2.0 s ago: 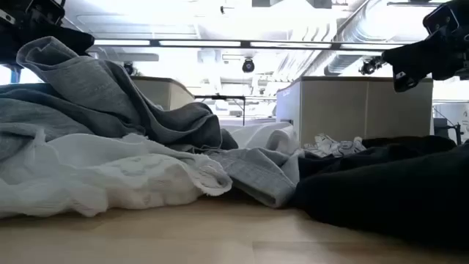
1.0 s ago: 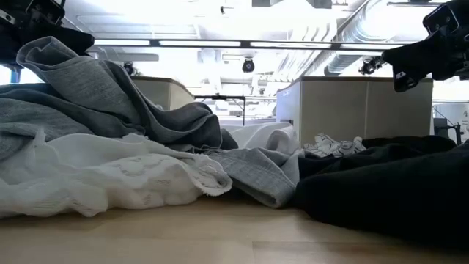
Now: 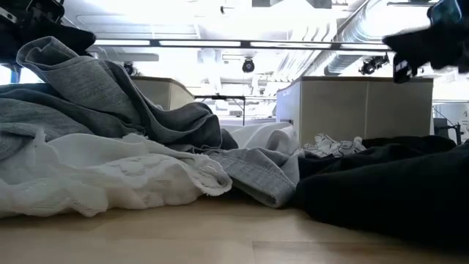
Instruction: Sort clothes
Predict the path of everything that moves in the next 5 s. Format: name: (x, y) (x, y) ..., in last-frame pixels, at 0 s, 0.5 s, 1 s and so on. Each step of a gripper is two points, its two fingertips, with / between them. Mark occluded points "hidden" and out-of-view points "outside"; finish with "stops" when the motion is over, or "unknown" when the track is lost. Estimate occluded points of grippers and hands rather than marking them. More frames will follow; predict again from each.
white patterned garment: (334, 150) (334, 150) (334, 150) (333, 150) (332, 150) (332, 148) (330, 98) hidden hidden hidden hidden
robot's left gripper: (95, 39)/(95, 39) (100, 35)/(100, 35) (102, 37)/(102, 37) (103, 34)/(103, 34) (104, 28)/(104, 28) (111, 35)/(111, 35) stops
robot's right gripper: (382, 37)/(382, 37) outside outside (357, 80)/(352, 89) (358, 168)/(352, 164) (334, 193)/(334, 191) (342, 100)/(342, 101) outside (331, 50)/(331, 51) (343, 139)/(344, 139) (342, 146)/(347, 145)

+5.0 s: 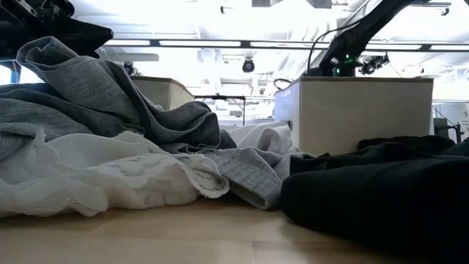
yellow cloth: hidden hidden hidden hidden hidden hidden hidden (270, 93) (319, 52) (346, 63) hidden
robot's right gripper: (342, 146)/(347, 145) (341, 68)/(350, 68) outside/(330, 11) (260, 30)/(264, 36) (238, 115)/(243, 116) (229, 162)/(238, 159) (235, 171)/(235, 171) (252, 35)/(253, 35) outside (334, 53)/(334, 53) (329, 118)/(330, 118)

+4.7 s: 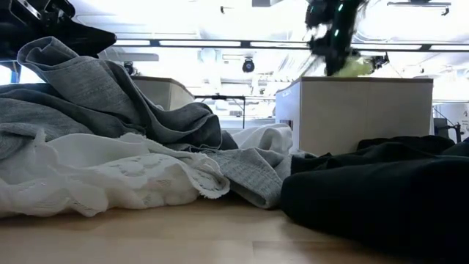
small dark garment: hidden hidden hidden hidden hidden hidden hidden hidden hidden (62, 59) (171, 20)
robot's left gripper: (116, 39)/(116, 39) (116, 39)/(116, 39) (116, 39)/(116, 39) (120, 38)/(120, 38) (132, 53)/(132, 53) (63, 102)/(63, 102) (24, 115)/(32, 115) outside outside (84, 42)/(84, 42) outside
robot's right gripper: (332, 86)/(332, 86) (324, 128)/(325, 128) (325, 129)/(329, 127) (313, 42)/(320, 46) outside (301, 59)/(301, 66) (297, 73)/(297, 80) (297, 67)/(295, 75) (303, 53)/(299, 64) (289, 43)/(287, 53) (288, 42)/(286, 53)

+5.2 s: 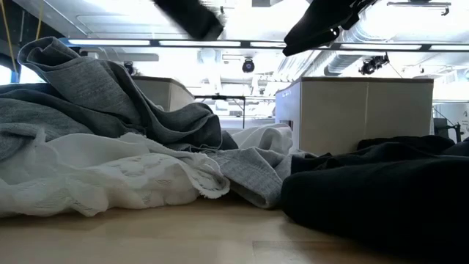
small dark garment: (186, 10) (161, 78) hidden hidden hidden hidden hidden hidden hidden hidden hidden
large gray garment: (99, 108) (99, 108) (99, 108) (99, 108) (99, 108) (99, 108) (99, 108) (102, 105) (120, 84) (133, 71) (141, 68)
robot's left gripper: outside (162, 65)/(162, 65) (137, 123)/(138, 123) (136, 97)/(145, 98) (147, 26)/(153, 19) (126, 46)/(130, 44) (124, 121)/(109, 116) (109, 162)/(107, 162) (175, 17)/(175, 17) outside outside
robot's right gripper: (288, 42)/(286, 52) (287, 43)/(285, 52) (287, 43)/(285, 52) (287, 42)/(286, 53) (281, 34)/(281, 46) (282, 35)/(281, 46) (283, 36)/(281, 47) (267, 34)/(270, 45) (209, 37)/(210, 48) (177, 1)/(183, 29) outside

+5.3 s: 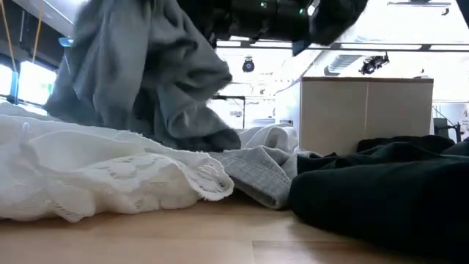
large gray garment: (142, 77) (259, 49) (322, 53) hidden hidden hidden hidden hidden hidden hidden hidden
dark navy garment: (142, 142) (142, 142) (142, 142) (142, 142) (142, 142) (142, 142) (142, 143) (143, 130) (146, 91) (174, 10) (141, 58)
robot's left gripper: outside outside (165, 7)/(163, 6) (164, 9)/(162, 7) (149, 41)/(148, 38) (147, 94)/(153, 94) (138, 156)/(145, 166) (138, 159)/(138, 159) (157, 48)/(157, 48) outside (142, 31)/(142, 31)
robot's right gripper: outside/(157, 1) outside (319, 67)/(319, 67) (334, 145)/(335, 145) (323, 105)/(331, 107) (324, 48)/(332, 53) (307, 44)/(311, 51) (304, 39)/(306, 48) (288, 61)/(293, 65) (282, 74)/(287, 81) (282, 73)/(287, 82)

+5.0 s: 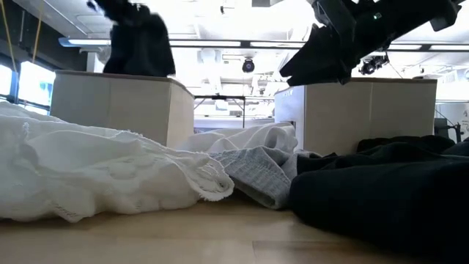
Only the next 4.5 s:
black garment with ribbed band: (407, 147) (407, 147) (407, 147) (407, 147) (407, 147) (407, 147) (402, 148) (344, 107) (275, 72) (241, 84)
robot's left gripper: (142, 31)/(142, 31) (139, 104)/(139, 104) (138, 140)/(139, 141) (150, 96)/(158, 96) (183, 34)/(187, 28) (197, 34)/(197, 26) (197, 30)/(197, 21) (198, 32)/(198, 24) (205, 21)/(204, 14) (239, 21)/(237, 19)
robot's right gripper: (282, 73)/(287, 82) (281, 72)/(287, 81) (281, 72)/(287, 81) (282, 74)/(288, 82) (312, 65)/(315, 74) (419, 144)/(431, 141) (416, 184)/(424, 182) (353, 123)/(354, 124) (286, 18)/(286, 18) (244, 52)/(244, 52)

